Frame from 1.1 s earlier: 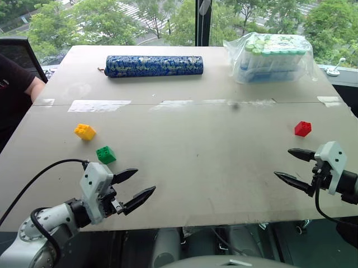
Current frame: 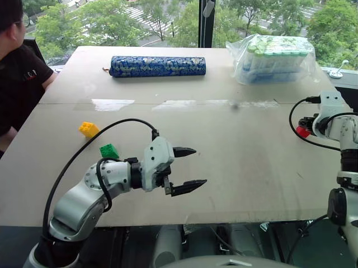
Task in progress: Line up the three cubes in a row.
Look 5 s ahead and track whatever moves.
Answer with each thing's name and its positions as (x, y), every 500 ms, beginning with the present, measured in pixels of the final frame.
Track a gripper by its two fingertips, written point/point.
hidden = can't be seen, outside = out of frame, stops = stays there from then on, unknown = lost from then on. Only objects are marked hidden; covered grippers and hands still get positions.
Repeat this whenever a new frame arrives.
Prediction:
red toy block: (303, 130) (304, 130) (307, 130) (274, 135) (232, 143) (214, 147) (217, 148) stops
green toy block: (109, 152) (109, 152) (109, 152) (109, 152) (109, 152) (109, 152) (109, 152) (109, 152) (110, 152) (128, 149) (182, 146)
left gripper: (196, 151)/(207, 180) (190, 150)/(202, 178) (184, 155)/(195, 184) (178, 157)/(189, 186) (165, 163)/(176, 191) (146, 162)/(161, 186) (123, 151)/(143, 166) (98, 143)/(122, 152) (98, 143)/(115, 156) (124, 142)/(130, 153) (182, 138)/(184, 150)
right gripper: (306, 119)/(299, 124) (309, 121)/(297, 122) (309, 126)/(296, 132) (275, 131)/(266, 140) (231, 137)/(229, 150) (210, 137)/(210, 155) (206, 133)/(208, 157) (204, 135)/(208, 167) (210, 146)/(215, 183) (216, 143)/(218, 179) (236, 138)/(229, 170)

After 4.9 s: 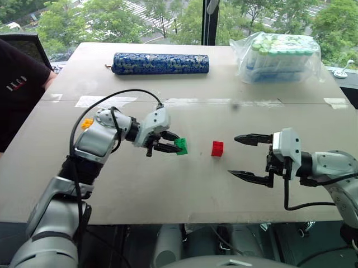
green toy block: (181, 146) (190, 146) (193, 146) stops
yellow toy block: (90, 129) (90, 129) (90, 129) (90, 129) (90, 129) (90, 129) (91, 128) (111, 129) (158, 139) (166, 143) (166, 143)
left gripper: (180, 138)/(182, 150) (190, 138)/(190, 150) (194, 137)/(194, 149) (183, 124)/(185, 144) (105, 105)/(125, 112) (74, 115)/(97, 118) (80, 123)/(98, 125) (110, 126)/(120, 132) (158, 133)/(163, 145) (167, 137)/(170, 150) (173, 137)/(171, 154)
right gripper: (234, 138)/(227, 171) (243, 136)/(235, 167) (247, 137)/(238, 169) (247, 135)/(238, 166) (234, 120)/(224, 152) (228, 115)/(217, 147) (226, 115)/(215, 148) (232, 121)/(222, 154) (242, 134)/(235, 166) (248, 139)/(239, 170) (250, 138)/(241, 170)

